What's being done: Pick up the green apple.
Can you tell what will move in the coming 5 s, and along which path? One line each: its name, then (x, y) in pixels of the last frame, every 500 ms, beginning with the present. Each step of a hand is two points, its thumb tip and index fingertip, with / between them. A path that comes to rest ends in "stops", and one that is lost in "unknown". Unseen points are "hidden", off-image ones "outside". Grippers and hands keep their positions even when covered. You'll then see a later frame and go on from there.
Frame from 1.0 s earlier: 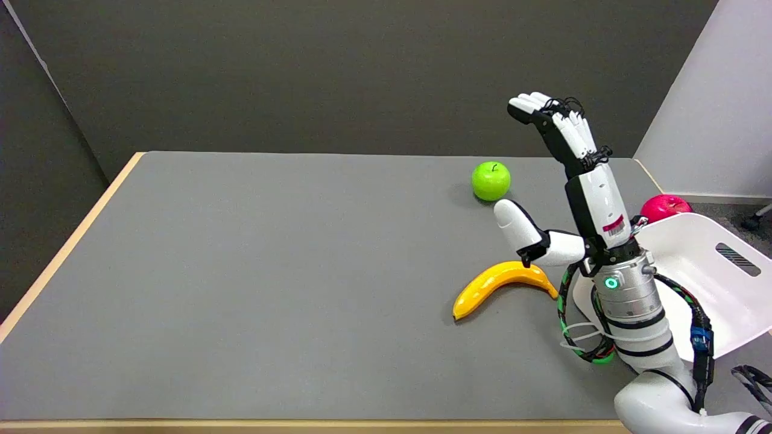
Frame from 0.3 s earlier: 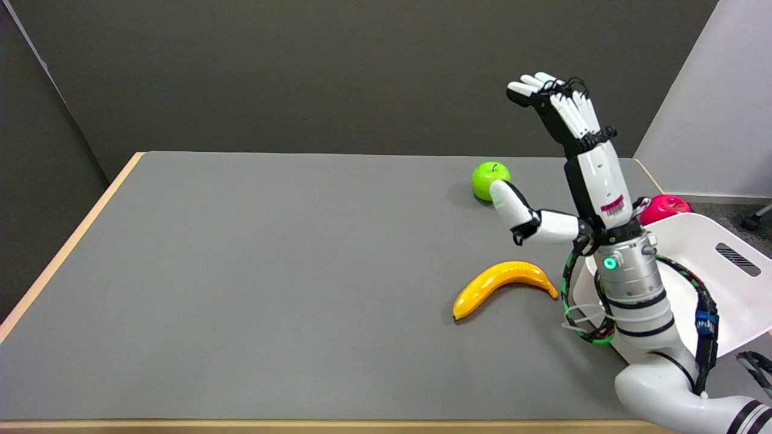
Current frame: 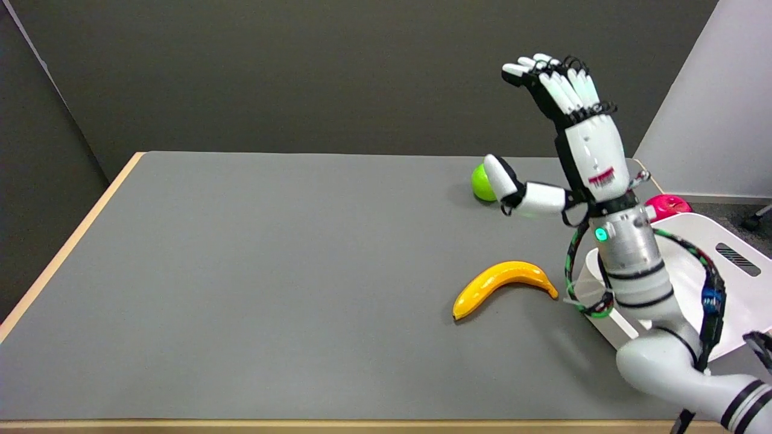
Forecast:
white robot hand: (489, 158)/(504, 71) (474, 99)/(489, 27) (450, 96)/(460, 47) (456, 127)/(466, 93) (467, 153)/(476, 123) (464, 174)/(473, 146) (458, 180)/(466, 153) (456, 181)/(465, 156) (460, 184)/(469, 157) (469, 189)/(475, 160) (477, 197)/(476, 167)

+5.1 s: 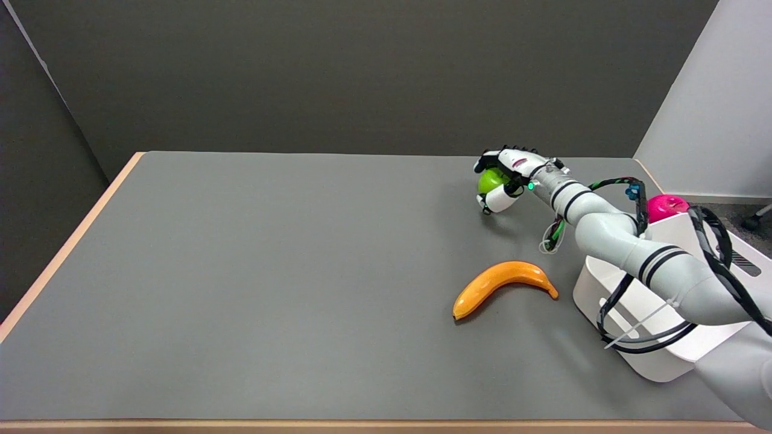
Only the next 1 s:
green apple: (496, 184) (495, 191) (490, 165)
white robot hand: (479, 199)/(476, 169) (470, 206)/(480, 176) (461, 183)/(476, 146)

